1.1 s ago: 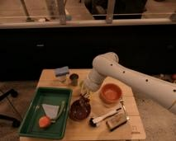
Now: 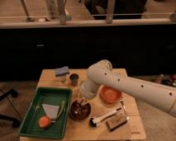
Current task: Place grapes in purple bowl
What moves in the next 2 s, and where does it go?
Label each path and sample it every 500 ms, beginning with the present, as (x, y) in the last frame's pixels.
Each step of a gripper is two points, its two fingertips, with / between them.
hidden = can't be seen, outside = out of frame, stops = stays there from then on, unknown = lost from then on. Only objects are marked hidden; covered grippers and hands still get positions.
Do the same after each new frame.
robot's right gripper: (81, 102)/(80, 102) (82, 105)/(78, 102) (82, 106)/(79, 104) (85, 107)/(75, 99) (88, 109)/(71, 96)

